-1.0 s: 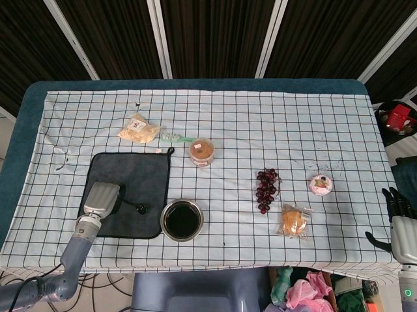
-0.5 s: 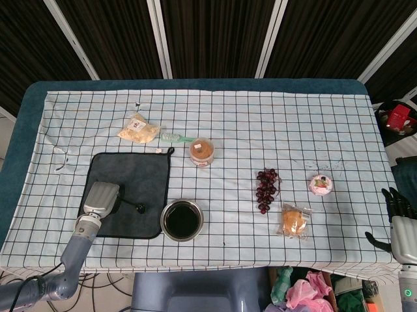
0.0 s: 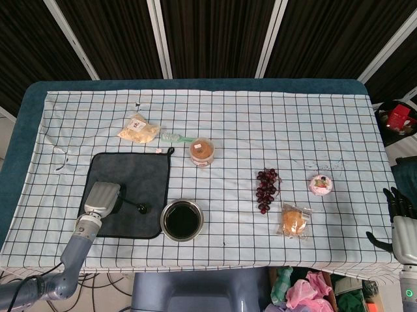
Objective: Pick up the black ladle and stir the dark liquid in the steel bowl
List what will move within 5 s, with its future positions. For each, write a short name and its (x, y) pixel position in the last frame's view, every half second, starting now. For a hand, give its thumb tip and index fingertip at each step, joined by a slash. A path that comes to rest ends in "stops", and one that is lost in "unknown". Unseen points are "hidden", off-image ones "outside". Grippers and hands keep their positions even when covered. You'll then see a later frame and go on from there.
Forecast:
black ladle: (133, 204) (140, 199) (163, 195) (180, 198) (182, 200) (182, 205) (184, 208) (189, 213) (184, 220) (174, 216) (180, 209)
left hand: (122, 198)/(123, 189) (128, 191)/(130, 183) (154, 185)/(157, 175) (180, 190)/(186, 185) (185, 190)/(196, 191) (186, 194)/(197, 196) (192, 198)/(203, 201) (200, 205)/(211, 209) (194, 212)/(205, 215) (175, 205)/(186, 207) (185, 198)/(197, 200)
right hand: (367, 233)/(384, 189) (368, 233)/(386, 189) (373, 234)/(392, 190) (374, 234)/(395, 190) stops

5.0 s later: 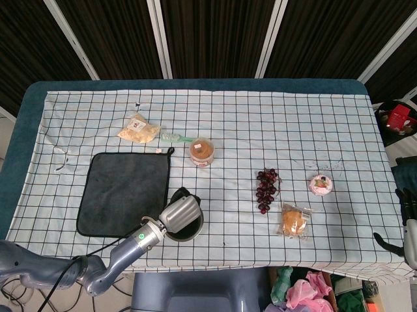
black ladle: (180, 209) (188, 215) (178, 218) (176, 213) (183, 211) (184, 216) (177, 215) (179, 209) (183, 208) stops
left hand: (185, 198)/(197, 200) (200, 206)/(212, 209) (181, 209)/(192, 211) (178, 203)/(189, 204) (190, 201)/(201, 204) (192, 208)/(203, 212) (180, 205)/(192, 207) (183, 197)/(195, 200) (194, 192)/(198, 197) (188, 185)/(186, 181) (163, 182)/(172, 163)

